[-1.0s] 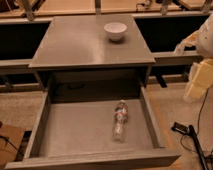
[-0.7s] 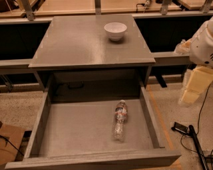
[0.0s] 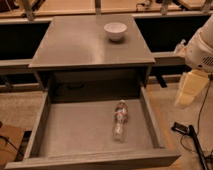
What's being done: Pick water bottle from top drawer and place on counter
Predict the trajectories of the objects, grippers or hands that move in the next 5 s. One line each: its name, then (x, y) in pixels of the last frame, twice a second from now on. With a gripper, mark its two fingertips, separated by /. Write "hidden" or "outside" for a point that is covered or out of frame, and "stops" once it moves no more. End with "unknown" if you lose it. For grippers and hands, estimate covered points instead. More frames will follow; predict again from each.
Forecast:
clear plastic water bottle: (120, 121) (120, 121) (120, 121) (120, 121) (120, 121) (119, 121) (116, 120) (112, 119) (108, 120) (108, 112) (111, 103)
robot gripper with yellow fingers: (179, 107)/(179, 96) (155, 114)/(157, 104) (135, 118)/(137, 109) (122, 120)/(125, 112) (113, 122)/(115, 114) (105, 127)/(108, 119) (104, 129)/(106, 122) (105, 130)/(107, 124) (106, 131)/(110, 126) (108, 124)/(112, 119) (113, 117)/(117, 112)

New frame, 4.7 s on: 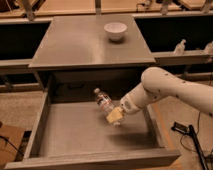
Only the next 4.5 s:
clear plastic water bottle: (109, 108) (112, 101) (115, 87) (116, 71) (109, 54) (101, 36) (97, 30) (95, 31) (88, 33) (81, 38)
robot gripper with yellow fingers: (109, 121)/(113, 116) (116, 115)/(120, 110) (122, 104)/(126, 98) (123, 88)/(127, 83) (115, 71)/(119, 66) (106, 53)/(110, 49) (101, 47)/(105, 43) (98, 47)/(102, 44) (91, 47)/(95, 44) (85, 48)/(89, 42)

